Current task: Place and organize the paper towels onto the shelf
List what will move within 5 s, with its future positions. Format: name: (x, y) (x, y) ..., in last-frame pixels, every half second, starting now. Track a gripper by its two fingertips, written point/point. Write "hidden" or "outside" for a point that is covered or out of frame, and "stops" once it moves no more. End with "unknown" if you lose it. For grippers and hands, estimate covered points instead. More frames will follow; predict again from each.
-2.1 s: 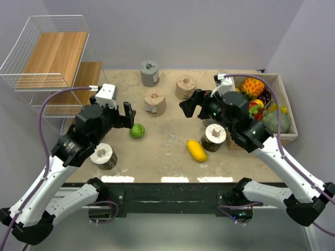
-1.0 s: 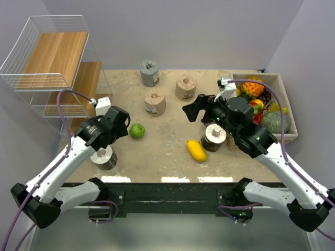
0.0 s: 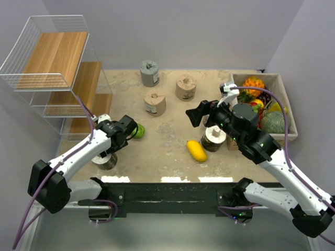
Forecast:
black-wrapped paper roll: (104, 156) (104, 156) (110, 153) (121, 136) (127, 109) hidden (73, 36) (60, 35) (56, 34) (45, 33) (40, 34)
robot's left gripper: (103, 153)/(117, 146) (103, 153)/(114, 147) (110, 148)/(115, 147) (121, 137)/(126, 137) (127, 98)/(133, 99) (113, 55)/(120, 57) (85, 33)/(93, 33) (63, 32)/(71, 31) (65, 31)/(72, 31) (54, 30)/(64, 30) (49, 21)/(65, 21)
robot's right gripper: (187, 111)/(205, 106) (187, 111)/(205, 106) (187, 111)/(205, 106) (189, 111)/(206, 106) (189, 109)/(207, 104) (191, 109)/(209, 104) (191, 109)/(209, 104) (192, 108)/(210, 103) (193, 108)/(211, 103) stops

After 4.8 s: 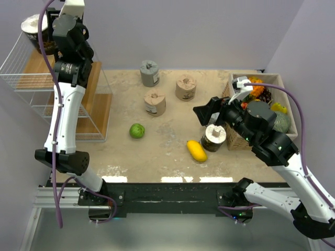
black-wrapped paper roll: (214, 138) (214, 138) (214, 138) (214, 138) (214, 138) (214, 138) (214, 138) (214, 138) (207, 132) (185, 126) (171, 133)
robot's left gripper: (50, 22)/(64, 22) (43, 26)/(57, 25) (27, 40)/(42, 36) (46, 36)/(63, 34) (61, 31)/(80, 32) (101, 48)/(117, 54) (158, 97)/(167, 106) (150, 115)/(160, 125) (146, 113)/(157, 123) (140, 110)/(152, 119) (129, 104)/(143, 114)
robot's right gripper: (195, 107)/(213, 102) (195, 107)/(214, 102) (195, 107)/(214, 102) (197, 107)/(216, 103) (194, 107)/(214, 104) (197, 124)/(214, 123) (200, 132)/(215, 131) (204, 133)/(214, 132) (203, 129)/(209, 129) (178, 122)/(184, 120) (157, 136)/(168, 131)

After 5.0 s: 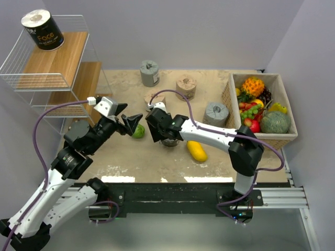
black-wrapped paper roll: (170, 133) (170, 133) (170, 133) (170, 133) (170, 133) (168, 134) (164, 122) (141, 71) (105, 48) (75, 42) (58, 43)
robot's left gripper: (128, 104)/(142, 114) (132, 102)/(146, 110) (151, 110)/(163, 118) (172, 123)/(182, 132) (171, 126)/(181, 135) (171, 132)/(177, 138) (166, 124)/(171, 129) (149, 72)/(158, 77) (113, 42)/(123, 45) (77, 34)/(90, 35) (62, 34)/(75, 34)
robot's right gripper: (157, 136)/(168, 131) (160, 121)/(176, 117) (201, 110)/(218, 111) (213, 109)/(230, 111) (213, 110)/(230, 113) (213, 111)/(230, 113) (213, 111)/(230, 113) (209, 111)/(226, 112) (207, 109)/(224, 110) stops

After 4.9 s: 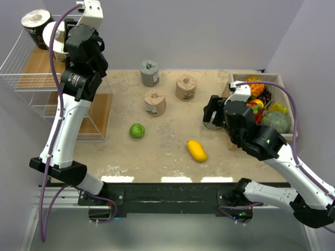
black-wrapped paper roll: (60, 41) (39, 53) (38, 53) (33, 53) (29, 54) stops
robot's left gripper: (65, 33)/(78, 34) (38, 37)/(55, 37) (43, 34)/(61, 34) (54, 45)/(69, 45) (49, 47)/(65, 47) (95, 42)/(111, 46) (140, 82)/(152, 90) (155, 87)/(165, 95) (157, 91)/(167, 97) (156, 98)/(165, 103) (155, 103)/(160, 108)
robot's right gripper: (205, 107)/(223, 109) (205, 107)/(223, 108) (204, 108)/(222, 108) (201, 107)/(219, 107) (199, 107)/(217, 107) (198, 107)/(215, 107) (201, 112)/(218, 112) (206, 116)/(224, 116) stops

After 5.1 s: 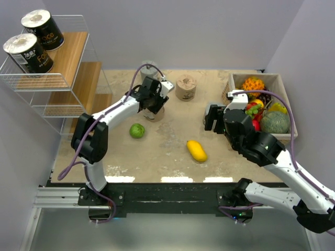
brown-wrapped paper roll: (153, 109) (152, 112) (152, 112) (153, 112) (153, 111) (150, 110) (143, 98) (120, 75) (104, 63) (99, 65) (93, 66)
robot's left gripper: (154, 105)/(159, 110) (150, 105)/(159, 112) (150, 98)/(162, 100) (154, 105)/(165, 107) (158, 105)/(164, 107) (154, 106)/(159, 108) (148, 94)/(153, 96) (130, 66)/(136, 69) (111, 59)/(118, 62) (107, 61)/(114, 65) (99, 59)/(107, 63)

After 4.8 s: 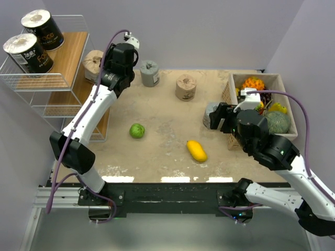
brown-wrapped paper roll: (95, 65) (90, 68) (118, 92) (133, 112) (135, 116) (135, 116) (134, 114) (133, 113) (133, 113) (135, 113) (147, 105)
robot's left gripper: (102, 59)/(109, 63) (91, 55)/(101, 60) (102, 53)/(111, 58) (124, 63)/(135, 70) (139, 92)/(152, 100) (139, 105)/(150, 114) (135, 104)/(143, 113) (135, 100)/(142, 109) (132, 103)/(138, 111) (132, 106)/(136, 110) (143, 96)/(148, 98)
robot's right gripper: (210, 113)/(228, 114) (217, 115)/(235, 116) (220, 116)/(237, 117) (216, 118)/(234, 119) (201, 123)/(217, 122) (206, 124)/(223, 123) (211, 123)/(228, 123) stops

